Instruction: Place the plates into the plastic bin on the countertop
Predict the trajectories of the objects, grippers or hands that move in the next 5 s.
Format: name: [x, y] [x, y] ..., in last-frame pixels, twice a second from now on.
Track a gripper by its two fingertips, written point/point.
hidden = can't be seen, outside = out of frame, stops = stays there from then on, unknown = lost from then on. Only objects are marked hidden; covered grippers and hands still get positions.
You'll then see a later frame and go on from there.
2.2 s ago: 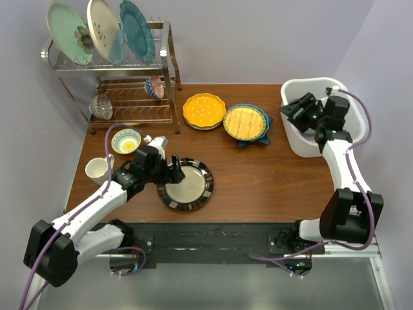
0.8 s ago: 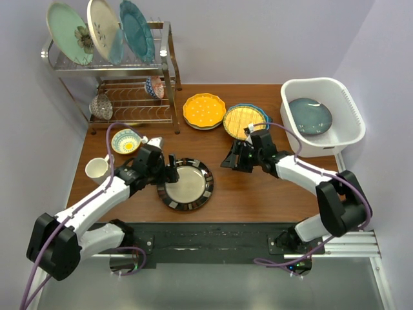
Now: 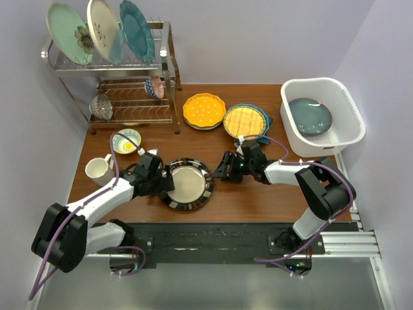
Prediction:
black-rimmed cream plate: [185, 184] [186, 184] [189, 183] [188, 183] [189, 184] [192, 185] [198, 185] [204, 183] [216, 167] [226, 147] [240, 130]
robot's left gripper: [153, 191]/[173, 187] [160, 189]/[179, 185] [163, 187]/[181, 184] [162, 185]/[180, 182] [161, 186]/[180, 183] [161, 185]/[180, 182] [156, 177]/[176, 174] stops
robot's right gripper: [212, 176]/[221, 179] [211, 178]/[219, 181] [204, 180]/[209, 182] [207, 182]/[207, 182] [209, 181]/[210, 182] [212, 182]/[212, 182] [215, 182]/[215, 182] [223, 181]/[223, 181] [235, 168]/[236, 168] [244, 150]/[245, 151] [258, 135]/[258, 136]

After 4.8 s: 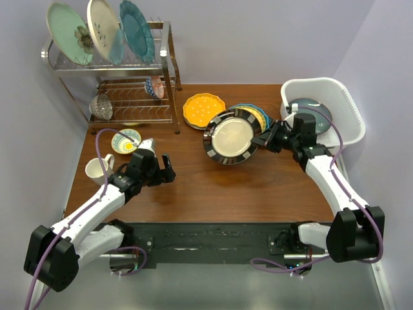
black-rimmed cream plate: [232, 136] [250, 122] [272, 112] [288, 109] [299, 107] [310, 109] [320, 111] [322, 112] [322, 113] [317, 115] [312, 116]
robot's right gripper: [252, 140]/[252, 140] [269, 127]/[269, 128] [290, 120]/[290, 120] [304, 121]/[304, 121] [311, 118]/[311, 118] [322, 123]/[322, 123] [330, 125]/[330, 125] [333, 127]/[333, 127] [331, 128]/[331, 129] [325, 125]/[325, 129] [325, 113]/[326, 124]

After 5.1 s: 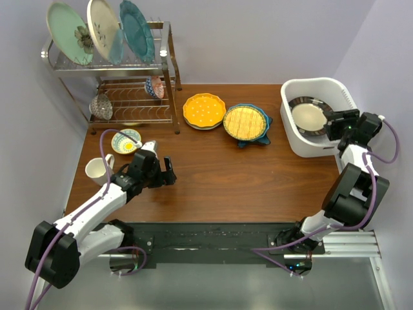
robot's left gripper: [155, 180]/[175, 178] [155, 179]/[175, 176] [155, 179]/[175, 176] [159, 172]/[179, 170] [177, 154]/[196, 154] [205, 137]/[224, 138] [218, 124]/[236, 125] [220, 125]/[237, 126] [220, 129]/[237, 129] [218, 133]/[234, 133] [211, 122]/[230, 122]
robot's right gripper: [325, 112]/[325, 124] [320, 104]/[323, 120] [288, 94]/[296, 106] [258, 108]/[270, 117] [256, 125]/[268, 134] [257, 131]/[268, 138] [257, 128]/[265, 135] [255, 127]/[262, 134] [258, 128]/[258, 128] [258, 129]/[258, 129] [260, 131]/[260, 131]

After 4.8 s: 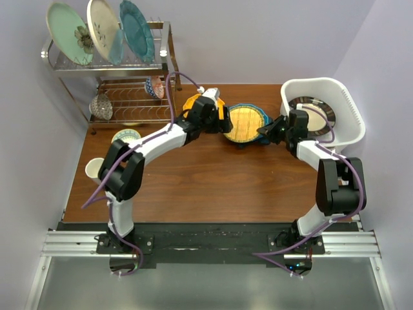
robot's left gripper: [214, 126]/[232, 126] [211, 125]/[231, 125] [217, 133]/[238, 134] [214, 131]/[235, 131] [213, 133]/[234, 133] [213, 138]/[234, 138] [212, 140]/[233, 140] [214, 140]/[234, 140] [218, 133]/[230, 130] [229, 128]/[231, 128] [231, 128]/[231, 128]
robot's right gripper: [259, 131]/[259, 131] [261, 131]/[261, 131] [264, 132]/[264, 132] [264, 134]/[264, 134] [258, 135]/[259, 136] [257, 137]/[260, 140] [255, 135]/[257, 138] [253, 134]/[255, 137] [255, 136]/[257, 139] [257, 137]/[259, 140] [264, 134]/[267, 138]

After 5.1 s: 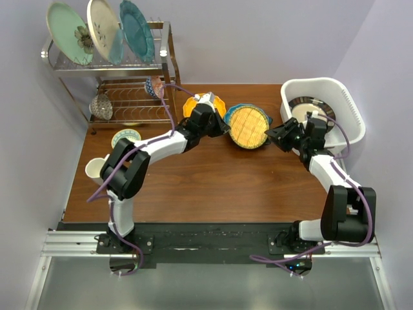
yellow woven bamboo plate: [248, 127] [245, 127] [244, 134] [245, 150] [250, 149] [250, 149] [250, 149] [248, 145] [245, 133] [252, 145] [254, 150]
robot's left gripper: [229, 127]/[229, 127] [229, 118]/[229, 118] [226, 124]/[226, 124] [224, 128]/[224, 128] [211, 148]/[223, 146] [221, 153]/[231, 154] [232, 151]/[235, 152] [230, 153]/[230, 153] [227, 140]/[228, 140] [236, 154]/[236, 154] [233, 150]/[239, 151]
robot's right gripper: [266, 132]/[270, 138] [263, 131]/[268, 139] [258, 136]/[262, 143] [257, 140]/[263, 147] [262, 140]/[271, 147] [261, 154]/[272, 161] [261, 154]/[272, 161] [261, 153]/[273, 161] [264, 151]/[273, 160] [266, 146]/[270, 149] [268, 150]/[268, 150]

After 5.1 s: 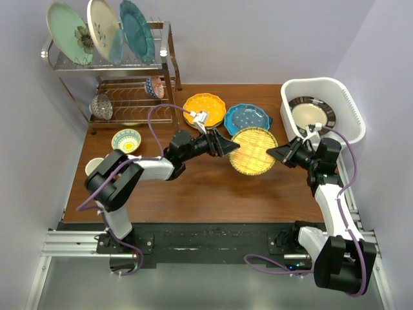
yellow woven bamboo plate: [254, 151] [256, 145] [261, 136] [266, 128] [273, 120] [281, 116] [290, 111] [301, 107] [311, 107] [315, 113] [317, 117]
robot's left gripper: [230, 143]/[239, 146] [217, 140]/[237, 144] [208, 138]/[229, 141] [205, 141]/[226, 145] [207, 142]/[228, 147] [209, 142]/[229, 147] stops
robot's right gripper: [268, 151]/[268, 151] [271, 146]/[271, 146] [276, 136]/[276, 136] [280, 131]/[280, 131] [290, 120]/[290, 120] [294, 120]/[295, 120] [304, 112]/[304, 113] [314, 112]/[314, 112] [323, 114]/[323, 115] [327, 122]/[327, 123] [325, 128]/[325, 129]

